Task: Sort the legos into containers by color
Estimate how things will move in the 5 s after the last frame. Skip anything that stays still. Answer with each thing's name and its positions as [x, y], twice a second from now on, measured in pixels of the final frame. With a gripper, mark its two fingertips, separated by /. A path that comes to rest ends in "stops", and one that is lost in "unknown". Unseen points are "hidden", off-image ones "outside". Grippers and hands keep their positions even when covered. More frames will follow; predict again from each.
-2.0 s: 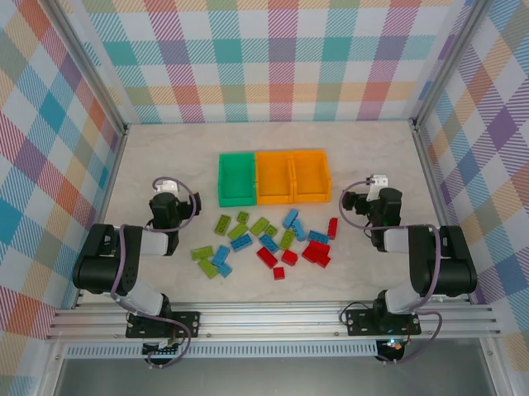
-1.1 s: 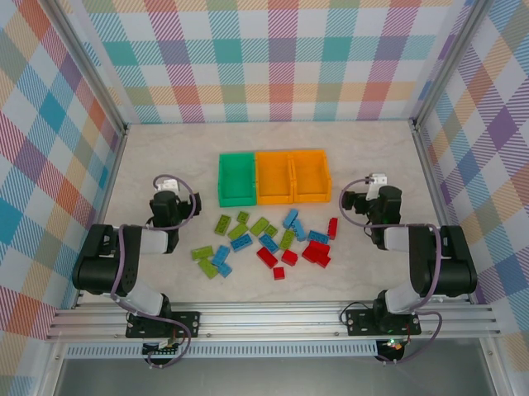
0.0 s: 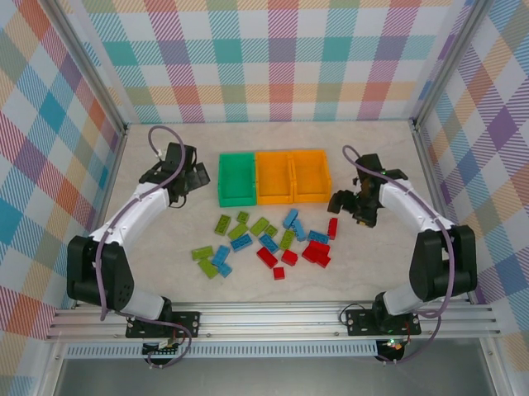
long red brick: [332, 229] [332, 229] [333, 229] [335, 229] [325, 186] [313, 177] [307, 183] stops
robot's left gripper: [171, 186]/[199, 175] [169, 187]/[198, 176] [168, 185]/[196, 174] [167, 186]/[195, 175] [166, 188]/[195, 176] [185, 196]/[215, 188] [197, 215]/[226, 204] [237, 232]/[266, 234] [231, 239]/[261, 238] [225, 239]/[255, 240] [218, 242]/[248, 243]
robot's right gripper: [333, 212]/[356, 221] [325, 225]/[345, 231] [324, 225]/[342, 230] [330, 229]/[336, 230] [321, 186]/[326, 187] [308, 176]/[314, 178] [298, 179]/[318, 183] [313, 211]/[336, 213] [313, 236]/[336, 243] [309, 242]/[333, 250] [309, 247]/[329, 252]

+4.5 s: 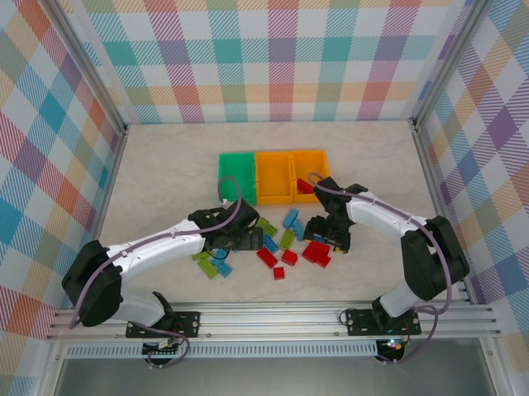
long red brick: [319, 248] [322, 245] [325, 242] [323, 223] [319, 201] [315, 178] stops
long blue brick: [220, 256] [220, 256] [220, 256] [220, 256] [220, 256] [220, 256] [220, 257] [222, 240] [227, 216] [242, 173] [248, 182]
robot's left gripper: [225, 239]/[255, 239] [218, 242]/[248, 243] [215, 243]/[245, 242] [202, 247]/[232, 243] [208, 245]/[233, 247] [214, 245]/[235, 249] [217, 248]/[233, 252] [220, 248]/[229, 250] [216, 202]/[225, 203] [240, 167]/[248, 166] [241, 168]/[254, 165]
robot's right gripper: [309, 242]/[333, 250] [309, 247]/[329, 252] [313, 245]/[331, 249] [311, 203]/[329, 208] [307, 173]/[323, 179] [305, 172]/[324, 181] [307, 173]/[327, 184] [310, 177]/[331, 190] [304, 198]/[326, 206] [310, 227]/[333, 230] [307, 230]/[330, 225]

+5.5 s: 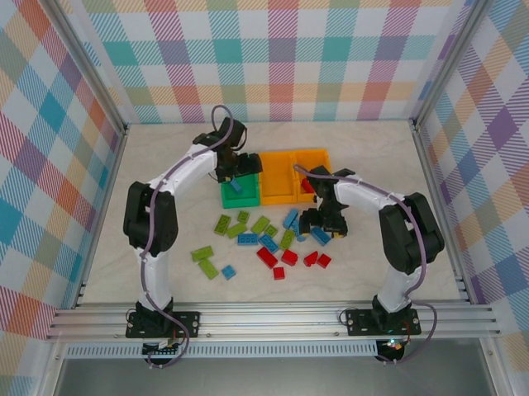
long blue brick: [320, 236] [320, 237] [322, 234] [307, 219] [267, 188] [249, 185] [245, 191] stops
robot's left gripper: [232, 176]/[256, 170] [223, 181]/[249, 176] [219, 186]/[246, 181] [207, 195]/[235, 190] [191, 229]/[219, 220] [196, 251]/[224, 240] [205, 262]/[231, 252] [206, 280]/[232, 269] [214, 280]/[235, 270] [223, 270]/[236, 265] [229, 263]/[238, 260]
robot's right gripper: [306, 235]/[331, 236] [309, 236]/[333, 240] [316, 240]/[329, 239] [311, 219]/[319, 220] [250, 178]/[257, 179] [239, 181]/[255, 185] [247, 185]/[271, 188] [304, 206]/[331, 213] [324, 222]/[352, 230] [330, 228]/[357, 237] [333, 235]/[361, 244]

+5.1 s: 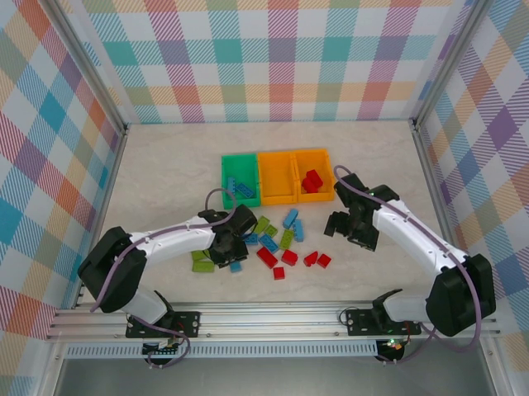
small square red brick: [323, 261] [323, 261] [323, 261] [323, 261] [328, 230] [330, 194] [316, 173] stops
small square blue brick: [235, 266] [232, 191] [237, 183] [241, 175] stops
long green brick: hidden [222, 224] [222, 224] [222, 224] [222, 224] [222, 224] [222, 224] [222, 224] [222, 224] [220, 224] [215, 213]
robot's left gripper: [229, 261]/[238, 258] [225, 188]/[235, 184] [236, 172]/[246, 169] [236, 170]/[254, 164] [226, 169]/[247, 162] [207, 210]/[233, 203] [190, 225]/[219, 216] [202, 225]/[227, 221] [212, 224]/[230, 222] [214, 224]/[226, 223] [209, 214]/[218, 213]
robot's right gripper: [333, 234]/[361, 244] [325, 248]/[351, 258] [318, 256]/[341, 269] [316, 258]/[334, 269] [323, 257]/[331, 261] [324, 186]/[331, 191] [314, 169]/[322, 174] [308, 168]/[324, 178] [311, 163]/[330, 173] [314, 166]/[333, 176] [319, 170]/[339, 179]

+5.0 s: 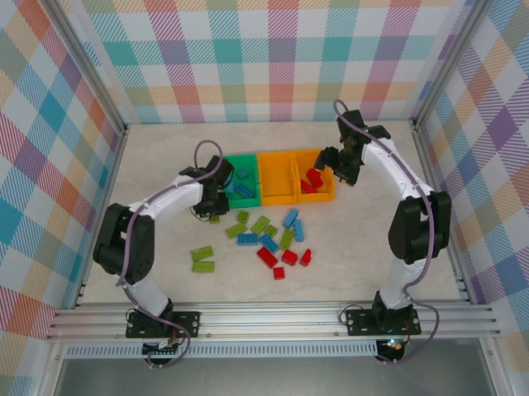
long green brick: [215, 213] [259, 161] [275, 181] [275, 181] [275, 181] [275, 181] [275, 181] [275, 181] [274, 180] [272, 179] [270, 177]
long green brick: [287, 239] [287, 239] [287, 239] [287, 239] [287, 239] [288, 240] [287, 216] [283, 186] [282, 178] [283, 182] [283, 185]
robot's left gripper: [209, 213]/[218, 212] [254, 159]/[262, 157] [268, 169]/[284, 166] [253, 159]/[281, 153] [217, 187]/[245, 179] [210, 195]/[238, 187] [203, 207]/[232, 199] [193, 236]/[222, 228] [179, 263]/[207, 248] [181, 279]/[206, 258] [189, 279]/[210, 259]
robot's right gripper: [319, 170]/[339, 180] [303, 199]/[324, 205] [291, 222]/[311, 229] [282, 238]/[301, 243] [280, 240]/[298, 245] [283, 242]/[294, 245] [279, 220]/[288, 222] [281, 174]/[289, 177] [275, 172]/[291, 177] [270, 170]/[288, 175] [272, 164]/[291, 169]

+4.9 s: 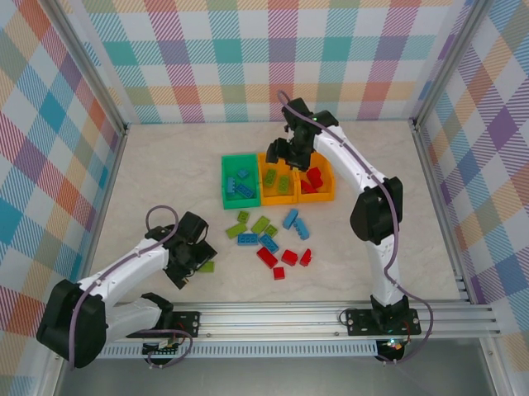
long green brick: [203, 266] [203, 266] [203, 271] [203, 271] [204, 269] [205, 267] [205, 268] [205, 269] [211, 251] [246, 196] [271, 175]
robot's left gripper: [187, 279]/[209, 259] [192, 278]/[211, 260] [192, 277]/[207, 265] [194, 274]/[205, 265] [197, 262]/[207, 254] [198, 259]/[210, 249] [198, 266]/[212, 257] [199, 270]/[212, 263] [202, 265]/[210, 261] [241, 187]/[249, 183] [270, 170]/[277, 167]
robot's right gripper: [271, 163]/[290, 168] [273, 163]/[292, 167] [277, 163]/[296, 168] [280, 162]/[299, 167] [283, 162]/[303, 167] [288, 167]/[308, 172] [288, 168]/[308, 173] [289, 169]/[309, 174] [291, 167]/[311, 173] [308, 170]/[328, 177] [310, 209]/[329, 213]

